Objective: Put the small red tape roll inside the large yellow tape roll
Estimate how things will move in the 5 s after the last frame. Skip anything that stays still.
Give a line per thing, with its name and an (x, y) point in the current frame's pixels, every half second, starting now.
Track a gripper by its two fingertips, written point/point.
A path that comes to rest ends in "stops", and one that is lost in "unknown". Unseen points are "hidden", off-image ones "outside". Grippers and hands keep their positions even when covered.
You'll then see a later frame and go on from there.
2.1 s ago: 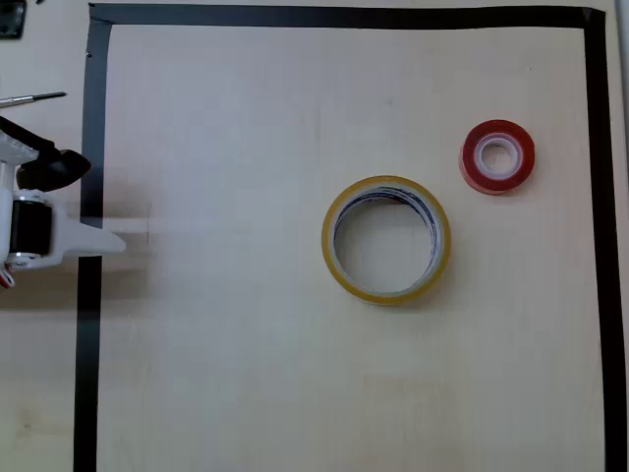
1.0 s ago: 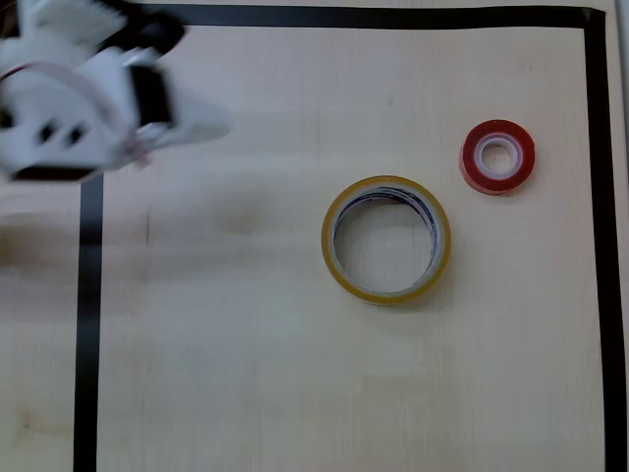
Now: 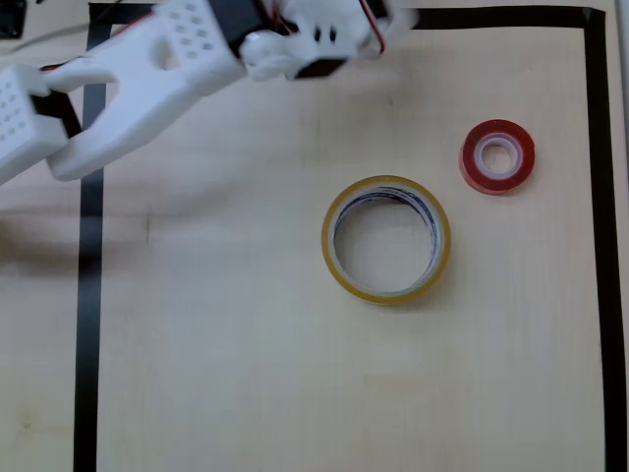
gripper: (414, 23)/(414, 23) (515, 56)/(515, 56) (524, 69)/(541, 48) (494, 123)/(513, 108) (445, 108)/(475, 86) (481, 72)/(501, 52) (521, 128)/(540, 106) (494, 127)/(518, 102) (477, 132)/(504, 107) (495, 140)/(520, 116) (499, 140)/(523, 120)

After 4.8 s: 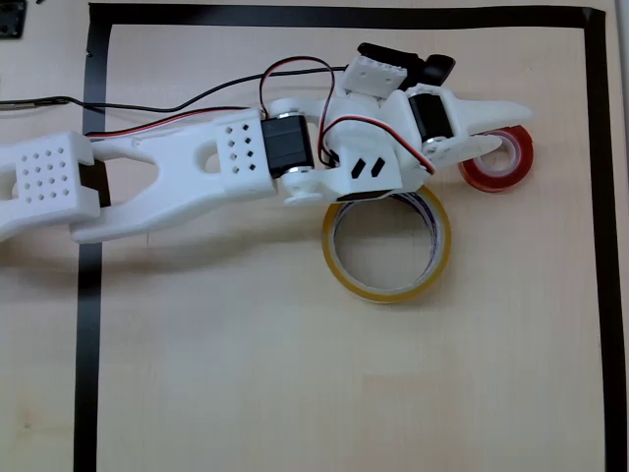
small red tape roll: (495, 154) (495, 154) (495, 154) (496, 155) (496, 155) (496, 155) (496, 155) (496, 155) (496, 155) (492, 165) (476, 172)
large yellow tape roll: (386, 238) (386, 238) (387, 242) (389, 262) (391, 281) (392, 285) stops
gripper: (506, 141)/(528, 119) (483, 134)/(512, 120) (463, 132)/(501, 125) (467, 155)/(509, 148) (468, 198)/(511, 194) (498, 169)/(534, 154) (472, 134)/(509, 121) (441, 141)/(486, 129) (491, 129)/(528, 110) (476, 169)/(517, 153) (451, 173)/(499, 156)

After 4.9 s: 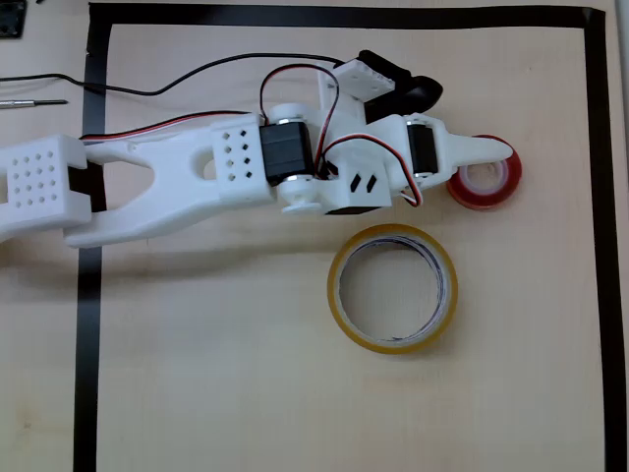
small red tape roll: (484, 172) (443, 174) (424, 176) (401, 180) (373, 183) (357, 180) (397, 207) (411, 254) (401, 279) (387, 303) (387, 303)
gripper: (458, 171)/(504, 155) (414, 175)/(465, 164) (347, 171)/(399, 163) (344, 177)/(399, 171) (336, 192)/(348, 191) (325, 177)/(338, 176) (383, 209)/(396, 207) (379, 257)/(392, 257) (367, 279)/(386, 280) (370, 277)/(392, 278) (262, 176)/(270, 175)

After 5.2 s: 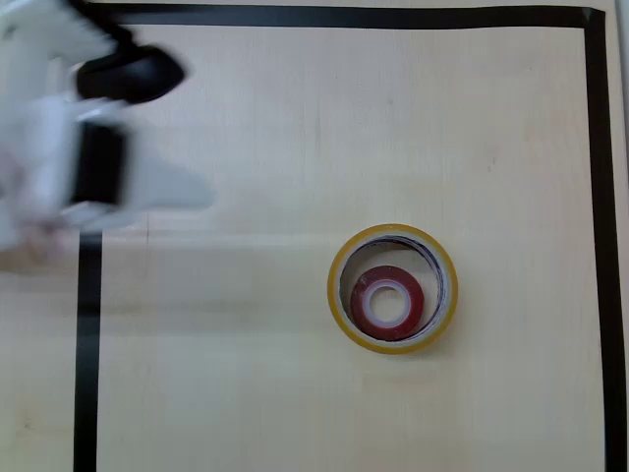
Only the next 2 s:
gripper: (199, 205)/(199, 205) (12, 203)/(12, 203) (61, 221)/(61, 221) (79, 238)/(79, 238) (104, 243)/(104, 243)

